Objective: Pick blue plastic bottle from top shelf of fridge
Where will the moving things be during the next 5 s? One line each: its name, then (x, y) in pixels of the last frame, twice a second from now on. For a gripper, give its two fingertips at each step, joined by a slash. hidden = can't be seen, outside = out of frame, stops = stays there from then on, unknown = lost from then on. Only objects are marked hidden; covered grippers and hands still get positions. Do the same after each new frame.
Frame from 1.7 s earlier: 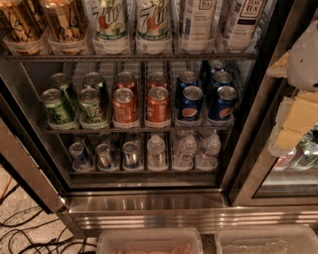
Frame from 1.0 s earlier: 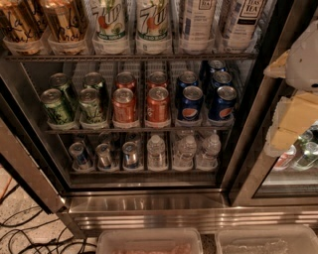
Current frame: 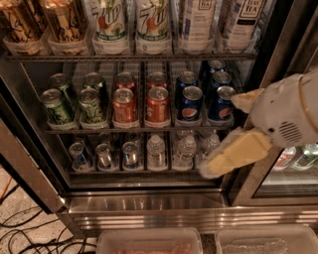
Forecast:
robot gripper: (203, 172)/(232, 99) (180, 176)/(221, 106) (169, 167)/(219, 95) (162, 160)/(217, 95) (159, 141)/(219, 83) (159, 121)/(224, 67) (163, 109)/(231, 59) (165, 102)/(235, 54) (162, 102)/(232, 54) (162, 88)/(234, 47) (161, 75)/(238, 40)

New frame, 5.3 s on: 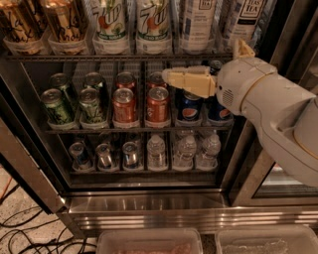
robot gripper: (163, 75)/(238, 40) (158, 69)/(234, 34) (166, 59)/(220, 34) (172, 53)/(212, 35) (160, 61)/(225, 32) (166, 54)/(216, 31) (163, 50)/(217, 26) (166, 48)/(223, 23) (166, 43)/(223, 20) (166, 38)/(222, 18) (165, 33)/(220, 16)

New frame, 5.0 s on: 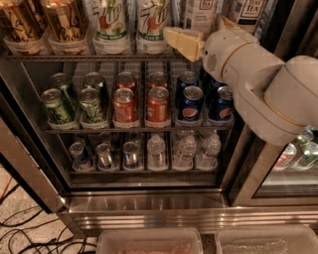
blue-labeled plastic tea bottle: (198, 21) (198, 21) (197, 21) (197, 21) (197, 21) (197, 21) (197, 20) (198, 13) (199, 6) (203, 11) (210, 18)
robot gripper: (165, 33)/(220, 16) (166, 30)/(220, 14) (168, 27)/(219, 11) (169, 26)/(218, 11) (171, 25)/(217, 11) (174, 24)/(216, 13) (177, 23)/(216, 13) (178, 11)/(218, 3) (179, 2)/(221, 0) (180, 11)/(226, 2) (185, 24)/(233, 9)

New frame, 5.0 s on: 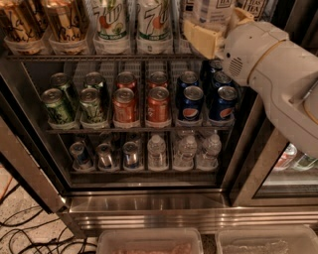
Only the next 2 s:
blue-labeled plastic tea bottle: (210, 18) (217, 25) (222, 38) (222, 55) (217, 67)
robot gripper: (185, 24)/(233, 9) (191, 35)/(240, 15) (194, 58)/(244, 29) (200, 87)/(244, 55) (203, 104)/(241, 71)

